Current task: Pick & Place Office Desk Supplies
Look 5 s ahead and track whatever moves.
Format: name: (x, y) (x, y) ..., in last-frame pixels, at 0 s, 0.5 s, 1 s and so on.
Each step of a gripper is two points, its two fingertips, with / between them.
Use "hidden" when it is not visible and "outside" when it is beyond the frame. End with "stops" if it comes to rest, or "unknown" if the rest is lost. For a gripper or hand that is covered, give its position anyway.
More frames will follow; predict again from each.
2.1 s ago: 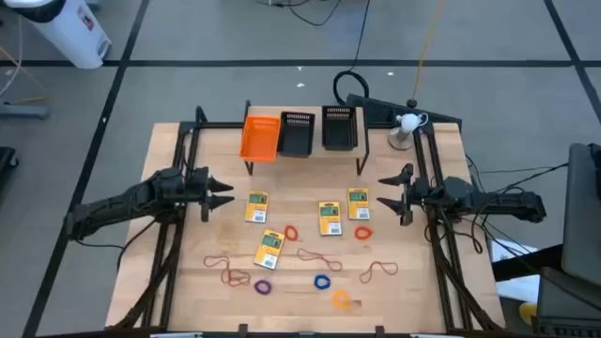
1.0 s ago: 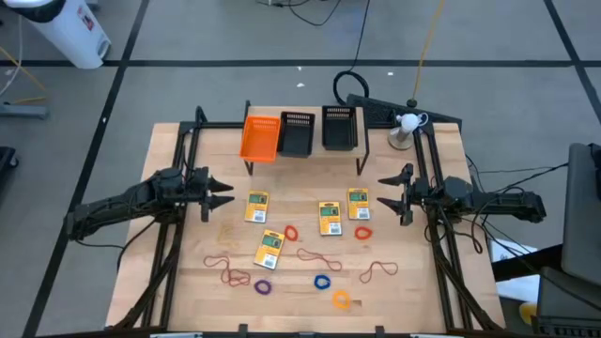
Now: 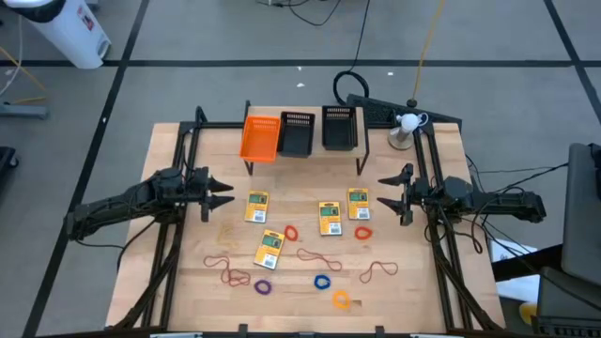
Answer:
robot's left gripper: (234, 189)/(235, 198) (234, 189)/(235, 198) (234, 189)/(235, 198) (234, 189)/(235, 198) (234, 189)/(235, 198) (234, 189)/(235, 198) (234, 189)/(235, 198) (232, 175)/(234, 186) (234, 181)/(235, 188) (231, 170)/(234, 177) (242, 190)/(244, 199)

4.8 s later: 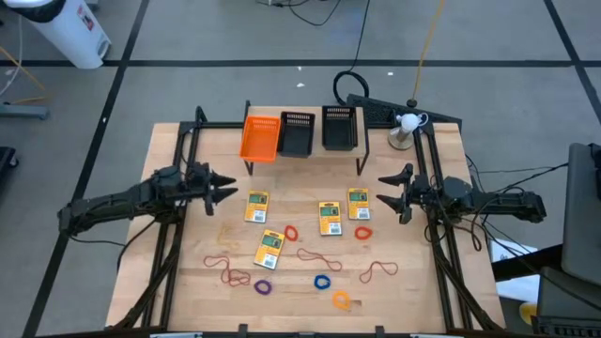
yellow crayon box: (256, 207) (256, 207) (256, 207) (257, 207) (259, 207) (265, 207) (271, 202) (271, 189) (266, 167) (261, 142) (258, 132)
robot's left gripper: (237, 182)/(239, 190) (249, 190)/(252, 199) (254, 189)/(257, 199) (254, 187)/(256, 197) (253, 190)/(255, 199) (256, 195)/(256, 195) (271, 196)/(271, 196) (270, 179)/(270, 179) (259, 138)/(259, 138) (259, 121)/(259, 121) (258, 121)/(258, 121)

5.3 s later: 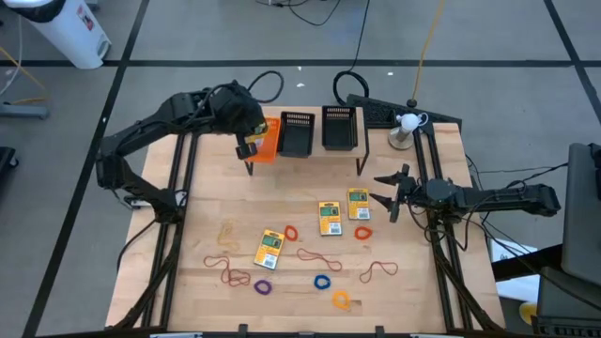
yellow crayon box: (257, 132) (263, 140) (264, 146) (264, 146) (264, 146) (265, 144) (266, 141) stops
robot's left gripper: (258, 124)/(258, 125) (250, 108)/(254, 118) (253, 143)/(255, 152) (261, 184)/(261, 184) (259, 176)/(259, 176) (257, 163)/(257, 163) (259, 157)/(259, 157) (259, 157)/(259, 157) (258, 154)/(258, 154) (263, 176)/(263, 176) (278, 223)/(278, 224)

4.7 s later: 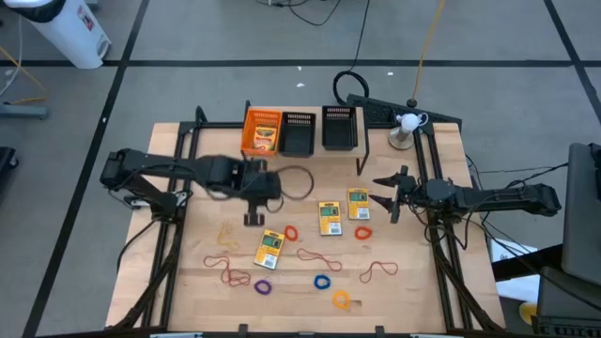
yellow crayon box: (269, 249) (269, 249) (269, 249) (269, 249) (269, 249) (269, 249) (269, 249) (269, 250) (275, 250) (279, 233) (271, 198)
red hair tie: (291, 233) (291, 233) (291, 233) (291, 233) (291, 233) (291, 233) (291, 233) (291, 233) (291, 233) (292, 224) (293, 219)
robot's left gripper: (271, 199)/(271, 199) (283, 223)/(283, 227) (280, 208)/(278, 224) (274, 207)/(272, 224) (272, 215)/(270, 231) (271, 222)/(269, 237) (271, 228)/(270, 243) (272, 234)/(271, 242) (275, 236)/(275, 236) (282, 225)/(282, 225) (271, 193)/(271, 193)

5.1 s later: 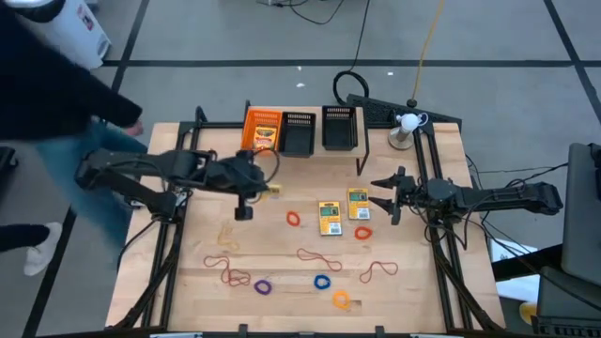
yellow crayon box: (269, 191) (264, 154) (252, 123) (255, 126) (257, 130) stops
robot's left gripper: (268, 186)/(268, 186) (262, 145)/(262, 145) (251, 113)/(251, 113) (258, 123)/(258, 123) (258, 123)/(259, 128) (271, 126)/(273, 140) (305, 190)/(304, 202) (321, 193)/(321, 204) (326, 192)/(326, 202) (326, 197)/(327, 206) (326, 202)/(326, 212)

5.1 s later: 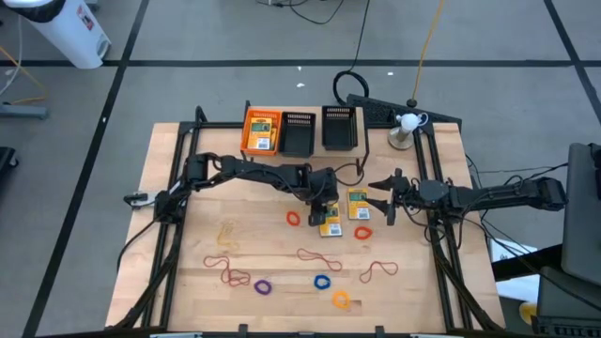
yellow crayon box: (330, 220) (328, 225) (329, 209) (317, 203) (301, 201) (291, 199) stops
red hair tie: (293, 219) (293, 219) (293, 219) (296, 224) (301, 230) stops
robot's left gripper: (326, 204)/(326, 213) (326, 210)/(326, 210) (332, 205)/(332, 205) (317, 184)/(317, 184) (286, 161)/(286, 161) (274, 195)/(274, 196) (275, 204)/(279, 210) (272, 195)/(281, 201) (273, 205)/(283, 214) (261, 195)/(264, 209) (268, 192)/(266, 204)
robot's right gripper: (366, 200)/(369, 187) (366, 200)/(369, 187) (366, 200)/(369, 187) (366, 201)/(369, 188) (366, 201)/(369, 188) (364, 211)/(364, 197) stops

